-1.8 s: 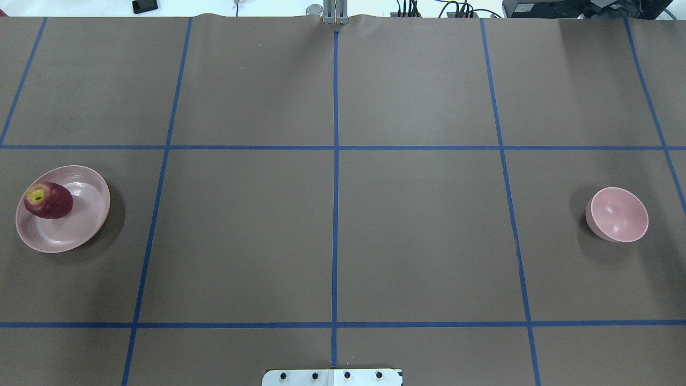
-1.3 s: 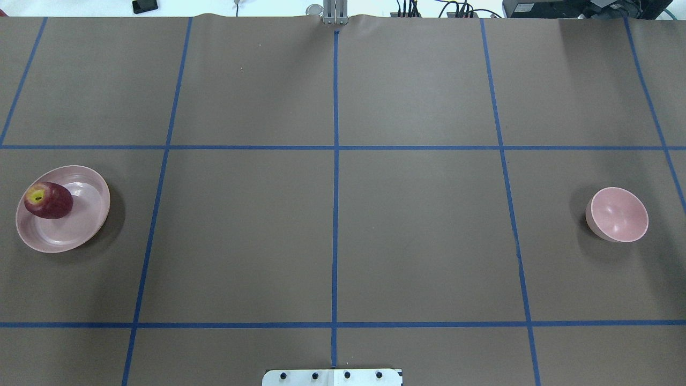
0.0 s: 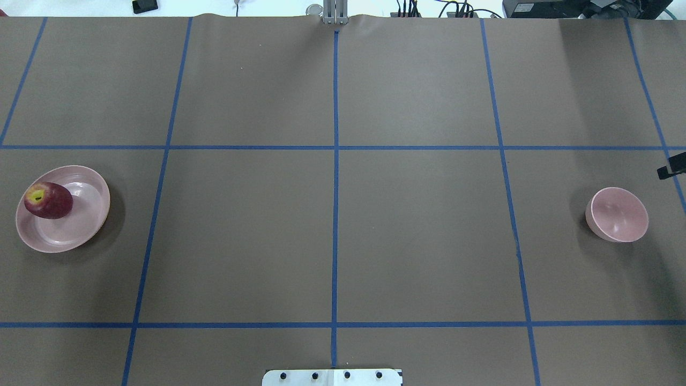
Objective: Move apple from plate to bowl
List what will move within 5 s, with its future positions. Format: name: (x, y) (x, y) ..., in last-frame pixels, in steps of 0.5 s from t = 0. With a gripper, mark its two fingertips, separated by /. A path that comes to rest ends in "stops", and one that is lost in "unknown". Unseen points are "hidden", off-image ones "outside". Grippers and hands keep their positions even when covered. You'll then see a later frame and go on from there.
pink bowl: (616, 214) (616, 214) (612, 213) (588, 200) (496, 174) (392, 176) (363, 186) (334, 196) stops
robot's left gripper: outside outside outside outside outside outside outside outside outside outside/(18, 136) (17, 146)/(56, 157)
robot's right gripper: (659, 174)/outside (631, 205)/(664, 206) (625, 213)/(636, 214) (610, 204)/(611, 204) (521, 171)/(522, 172) (398, 186)/(399, 187) (358, 200)/(360, 201) (349, 192)/(368, 197) (386, 140)/(427, 148) (526, 131)/(568, 126) outside

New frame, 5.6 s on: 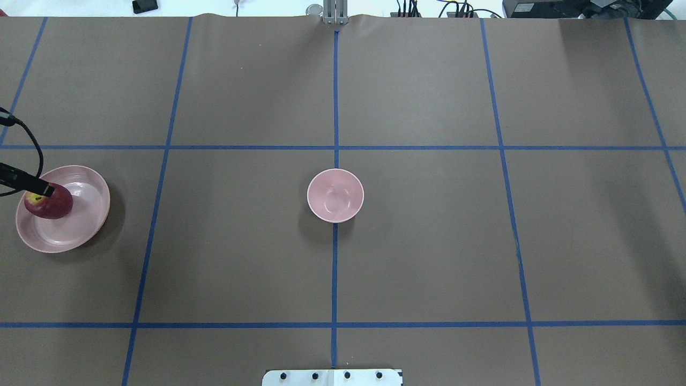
red apple: (48, 200) (50, 200) (50, 200) (49, 200) (48, 200) (47, 199) (46, 199) (45, 200) (99, 194) (171, 186) (244, 181)
robot's left gripper: (17, 179)/(53, 191) (28, 197)/(63, 210) (28, 196)/(62, 209) (27, 194)/(62, 207) (26, 192)/(62, 204) (34, 190)/(69, 201) (37, 191)/(70, 201) (38, 193)/(69, 202) (52, 188)/(81, 197) (115, 160)/(151, 164) (236, 178)/(274, 177)

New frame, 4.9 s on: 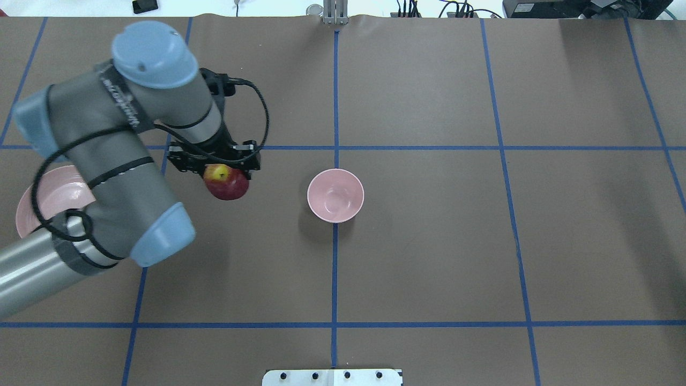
red apple: (226, 180) (304, 186) (338, 194) stops
robot's left gripper: (207, 175)/(246, 174) (305, 182)/(341, 177) (322, 191)/(356, 187) (322, 195)/(356, 191) (317, 195)/(357, 191) (308, 186)/(351, 181) (194, 162)/(239, 165) (28, 126)/(74, 132) outside outside outside

